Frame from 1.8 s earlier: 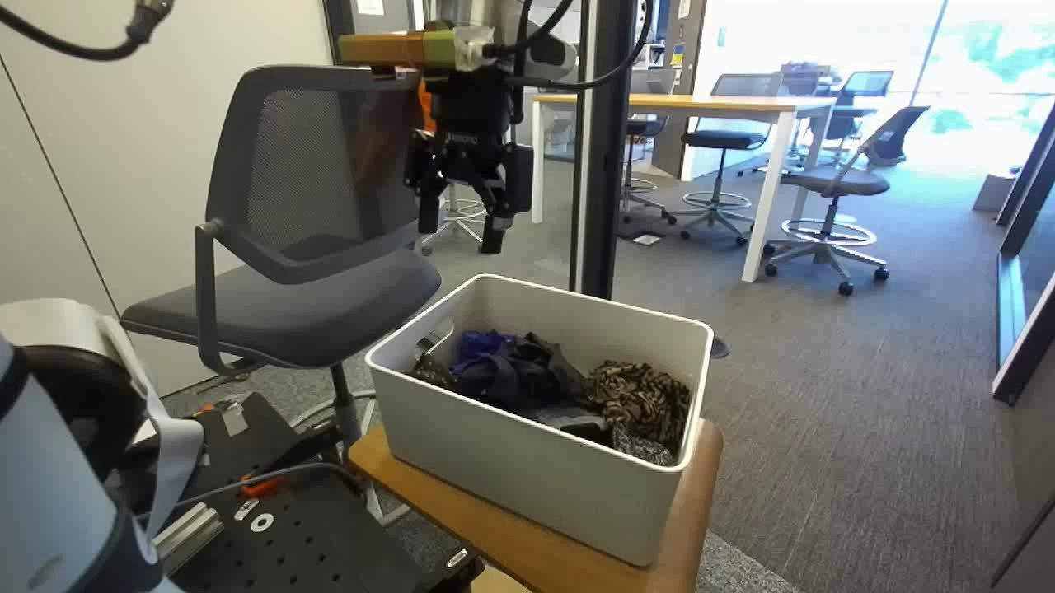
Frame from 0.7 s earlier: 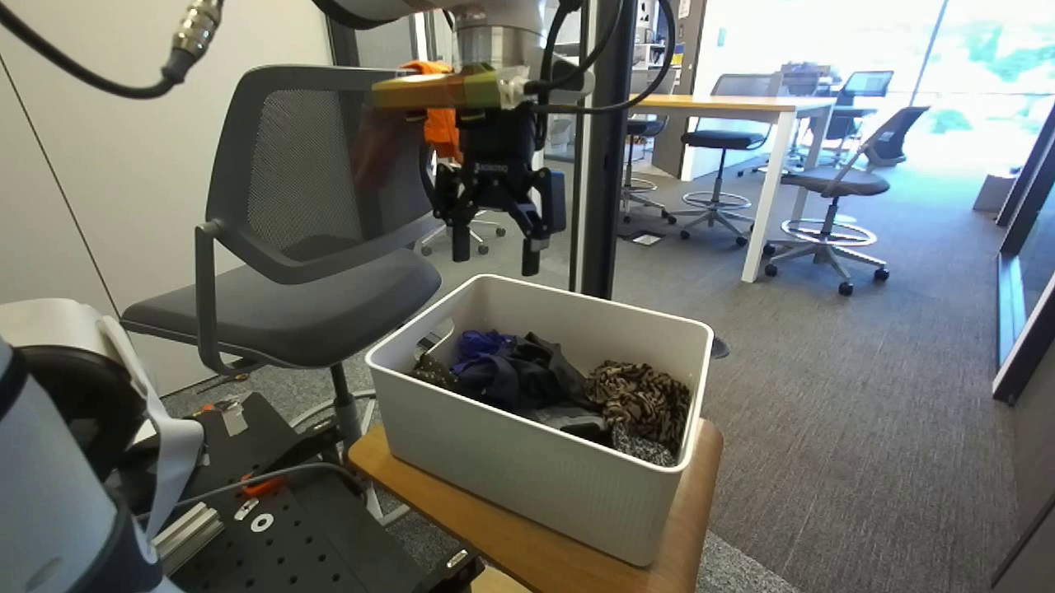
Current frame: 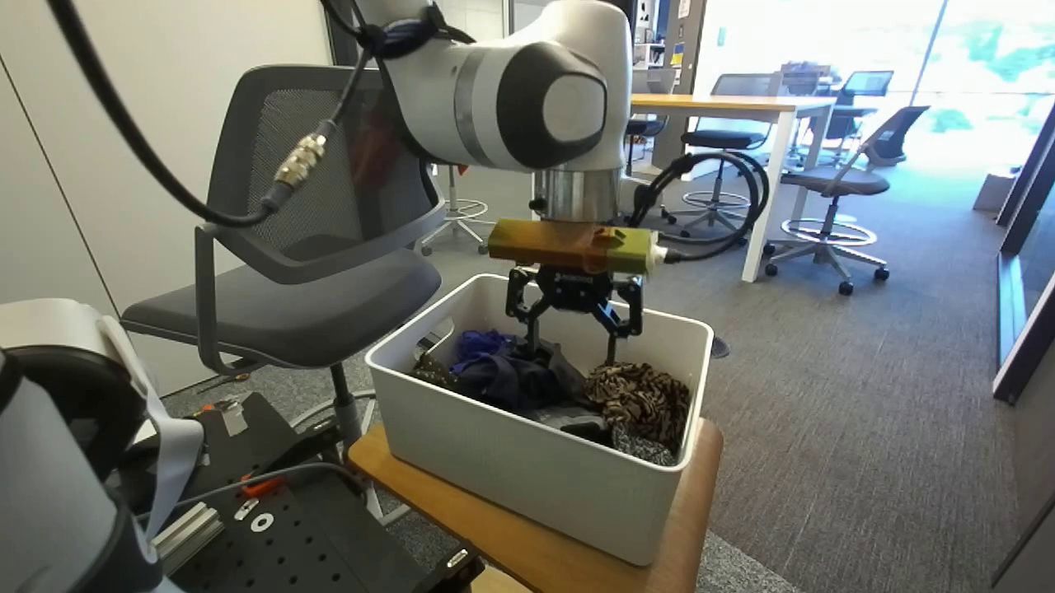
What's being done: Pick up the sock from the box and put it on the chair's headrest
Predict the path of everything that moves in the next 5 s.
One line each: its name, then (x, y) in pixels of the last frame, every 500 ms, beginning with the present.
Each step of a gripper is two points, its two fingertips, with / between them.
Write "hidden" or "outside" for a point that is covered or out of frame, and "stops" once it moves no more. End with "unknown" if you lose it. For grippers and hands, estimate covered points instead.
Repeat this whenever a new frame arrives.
grey speckled sock: (640, 450) (640, 450) (640, 450) (640, 452) (637, 454) (632, 456) (628, 456) (614, 424) (554, 325) (516, 238) (462, 141)
tiger-print cloth: (638, 405) (638, 405) (638, 408) (639, 412) (641, 416) (641, 418) (641, 418) (643, 411) (630, 384) (622, 380) (627, 407)
gripper: (609, 361)/(537, 351) (630, 407)/(559, 394) (660, 438)/(590, 429) (663, 451)/(595, 442) (656, 451)/(609, 445) (637, 453)/(628, 452) (636, 453)/(627, 452) (599, 399)/(592, 396) (564, 298)/(558, 295) (544, 219)/(538, 216) (479, 121)/(473, 118)

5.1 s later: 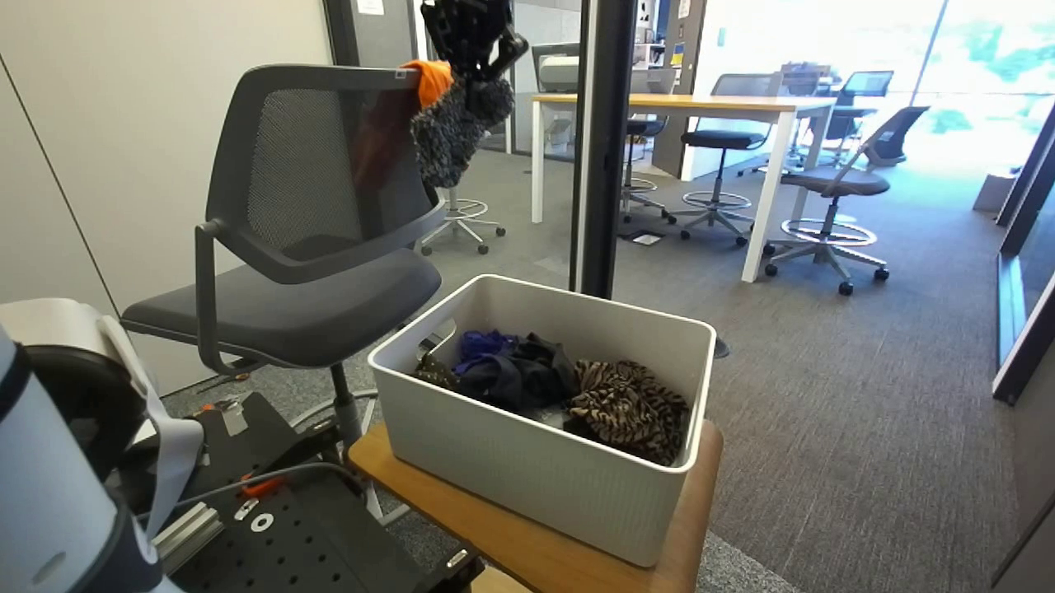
grey speckled sock: (455, 129) (411, 85) (377, 71) (368, 84) (358, 66) (345, 63) (358, 71) (365, 69) (354, 73) (350, 75) (351, 81)
gripper: (470, 107)/(464, 105) (419, 33)/(413, 31) (376, 42)/(369, 41) (356, 62)/(350, 63) (322, 90)/(316, 93) (320, 85)/(314, 87) (358, 39)/(353, 42) (365, 38)/(360, 40) (346, 40)/(342, 43) (342, 40)/(336, 44) (356, 35)/(322, 56)

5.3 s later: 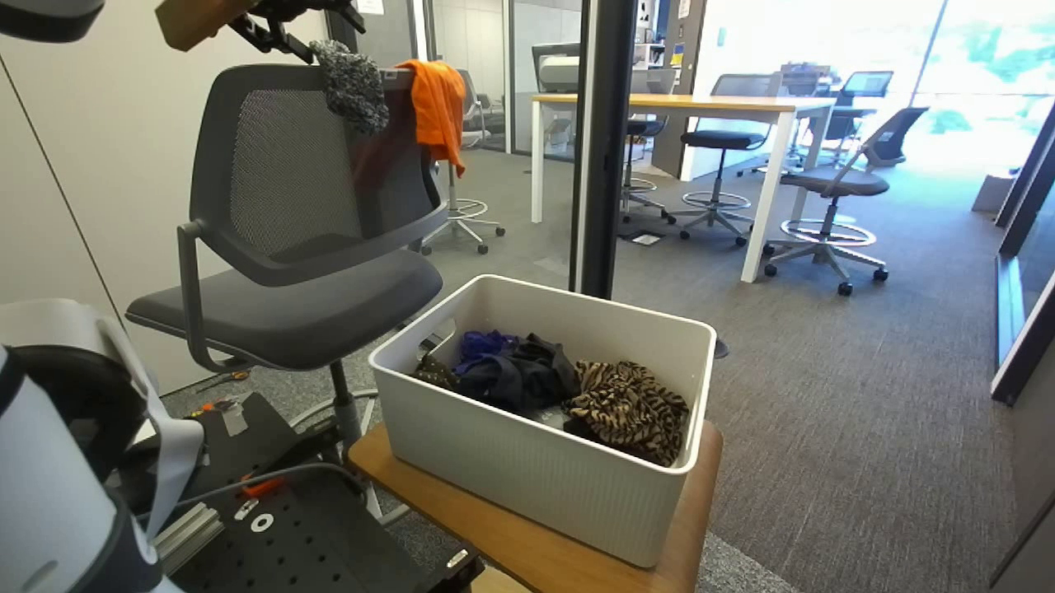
gripper: (358, 27)/(310, 57) (359, 31)/(310, 60) (353, 46)/(304, 72) (350, 67)/(300, 91) (345, 69)/(293, 86) (338, 74)/(288, 76) (345, 65)/(304, 52) outside outside (513, 101)/(481, 83) (541, 193)/(498, 177)

